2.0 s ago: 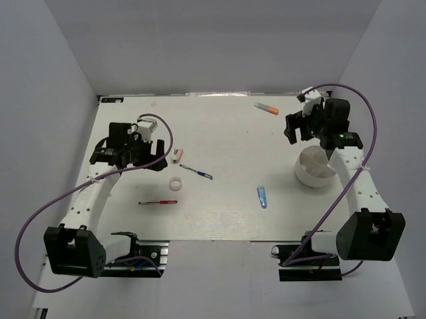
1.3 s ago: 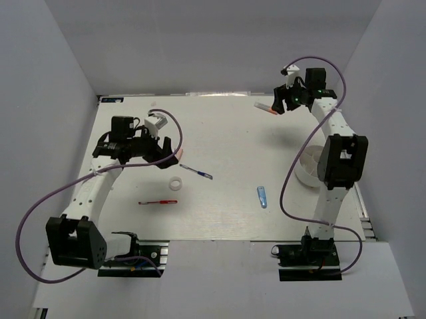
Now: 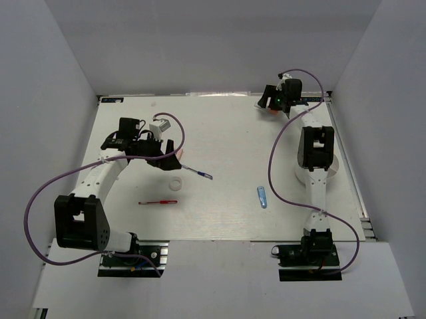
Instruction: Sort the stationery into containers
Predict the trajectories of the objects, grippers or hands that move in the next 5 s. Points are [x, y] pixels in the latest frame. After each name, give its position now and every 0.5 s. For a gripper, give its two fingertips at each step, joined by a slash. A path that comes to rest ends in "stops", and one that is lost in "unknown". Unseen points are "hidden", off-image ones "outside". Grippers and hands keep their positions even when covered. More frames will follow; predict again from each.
orange-capped highlighter: [266, 108] [265, 111] [261, 114] [253, 128] [232, 142] [218, 162] [216, 164] [218, 163] [219, 158] [220, 151] [219, 151]
robot's left gripper: [168, 160]/[181, 166] [167, 160]/[181, 166] [168, 161]/[181, 167] [166, 141]/[176, 151] [178, 142]/[181, 155] [205, 153]/[204, 165] [210, 160]/[208, 170] [206, 169]/[206, 173] [213, 164]/[214, 166] [217, 157]/[218, 158] [217, 157]/[217, 159]
robot's right gripper: [260, 103]/[271, 105] [258, 109]/[268, 108] [258, 112]/[261, 111] [251, 129]/[254, 128] [228, 148]/[229, 147] [213, 160]/[214, 160] [210, 165]/[211, 164] [211, 152]/[216, 149] [234, 132]/[238, 126] [230, 134]/[234, 128] [226, 139]/[228, 134]

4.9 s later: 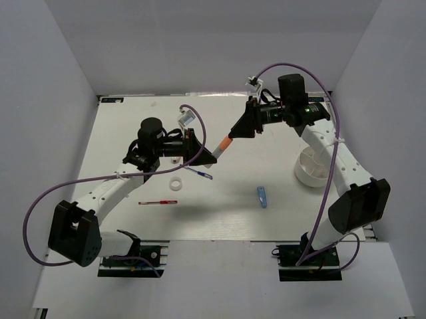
orange-capped highlighter: [220, 152] [219, 150] [219, 148] [257, 134] [328, 119] [340, 136] [330, 132] [322, 131] [320, 136] [318, 141] [316, 146]
robot's left gripper: [217, 158]/[217, 159] [217, 157]/[217, 158] [216, 154]/[218, 160] [194, 144]/[203, 146] [185, 136]/[198, 137] [184, 138]/[197, 139] [189, 136]/[200, 138] [187, 139]/[199, 141] [188, 142]/[199, 144] [187, 143]/[198, 146] [187, 145]/[193, 153]
robot's right gripper: [228, 135]/[230, 131] [226, 142]/[226, 139] [225, 139]/[225, 138] [258, 130]/[261, 129] [334, 109]/[338, 108] [343, 134]/[347, 133] [333, 127]/[337, 126] [324, 124]/[327, 124] [323, 130]/[326, 129] [320, 137]/[324, 136] [315, 140]/[325, 138]

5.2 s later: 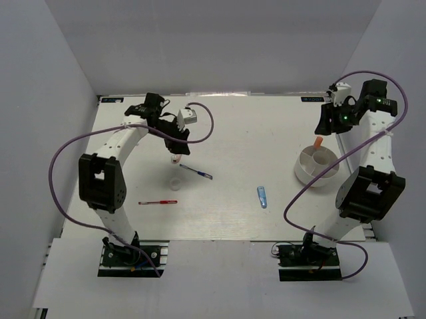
blue pen: [196, 172] [196, 172] [196, 172] [197, 174] [212, 163] [225, 151] [228, 150] [229, 149] [236, 147] [281, 136] [319, 135]
robot's left gripper: [188, 146]/[190, 153] [192, 165]/[190, 176] [195, 165]/[193, 173] [191, 174]/[191, 174] [210, 169]/[210, 170] [225, 154]/[225, 154] [227, 153]/[228, 153] [228, 152]/[228, 153] [226, 149]/[228, 157] [202, 134]/[211, 140] [191, 138]/[202, 141]
robot's right gripper: [316, 132]/[326, 130] [315, 115]/[326, 114] [313, 118]/[323, 117] [311, 113]/[320, 112] [295, 109]/[302, 107] [260, 112]/[264, 109] [242, 129]/[245, 126] [236, 137]/[238, 136] [237, 136]/[238, 136] [288, 127]/[289, 126] [322, 133]/[324, 132]

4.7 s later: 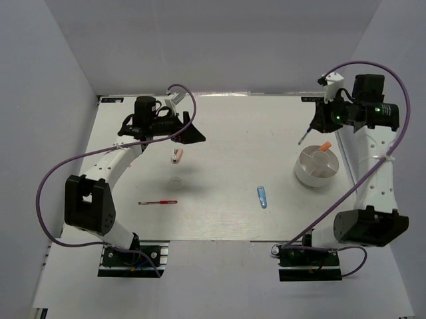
blue pen: [308, 131] [325, 138] [328, 146] [323, 155] [324, 159] [327, 159] [327, 159] [327, 159] [327, 159] hidden [327, 159]
red pen: [158, 202] [158, 202] [158, 202] [158, 202] [158, 202] [158, 202] [169, 189] [191, 165] [208, 150] [213, 152] [221, 147]
robot's left gripper: [195, 135]/[206, 138] [189, 139]/[201, 143] [184, 143]/[196, 147] [172, 160]/[180, 171] [153, 190]/[156, 206] [149, 201]/[151, 210] [159, 202]/[159, 202] [190, 162]/[190, 162] [206, 157]/[206, 157] [209, 159]/[209, 159] [206, 157]/[208, 162]
robot's right gripper: [311, 125]/[313, 124] [329, 133]/[331, 132] [330, 139]/[332, 138] [326, 147]/[330, 145] [328, 129]/[337, 126] [326, 121]/[335, 118] [312, 122]/[320, 119] [257, 134]/[263, 127] [230, 140]/[233, 135] [219, 141]/[220, 137] [224, 136]/[224, 135]

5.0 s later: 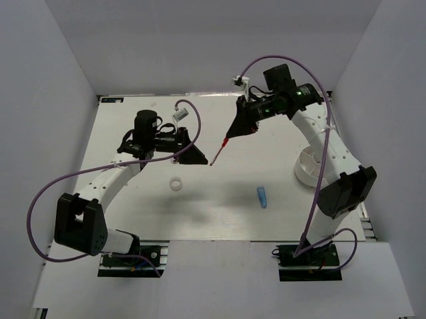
red pen: [222, 147] [310, 137] [322, 145] [329, 151] [321, 152] stops
light blue cutter: [262, 197] [262, 197] [262, 197] [262, 197] [262, 197] [262, 197] [261, 197] [260, 198] [248, 203] [241, 187] [245, 160]
robot's left gripper: [205, 156]/[208, 161] [191, 138]/[202, 142] [192, 143]/[203, 149] [189, 148]/[203, 154] [187, 157]/[200, 164] [240, 167]/[236, 183] [266, 190]/[252, 203] [265, 197]/[251, 207] [255, 199]/[251, 203] [236, 187]/[236, 193] [244, 155]/[247, 161]
robot's right gripper: [226, 135]/[227, 135] [316, 128]/[316, 128] [339, 133]/[340, 133] [333, 142]/[334, 142] [325, 144]/[337, 141] [325, 113]/[338, 111] [320, 116]/[331, 116] [319, 117]/[331, 116] [318, 118]/[329, 117] [308, 121]/[312, 121] [271, 134]/[273, 136]

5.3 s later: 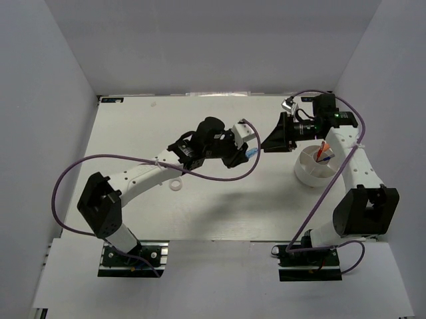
light blue cutter: [247, 156] [249, 152] [249, 153] [251, 151] [261, 148] [329, 109] [357, 136] [349, 153] [346, 152] [339, 155] [337, 159]
robot's left gripper: [245, 153]/[248, 159] [249, 150]/[252, 155] [250, 151]/[252, 156] [250, 148]/[253, 154] [246, 143]/[256, 162] [210, 113]/[225, 123] [205, 126]/[219, 132] [207, 125]/[220, 131] [205, 127]/[218, 134] stops
robot's right gripper: [260, 146]/[263, 149] [254, 146]/[259, 150] [253, 146]/[255, 147] [253, 146]/[255, 147] [257, 146]/[258, 146] [327, 105]/[329, 105] [357, 139]/[359, 139] [350, 151]/[352, 151] [346, 151]/[347, 151] [341, 152]/[343, 153] [334, 155]/[344, 156]

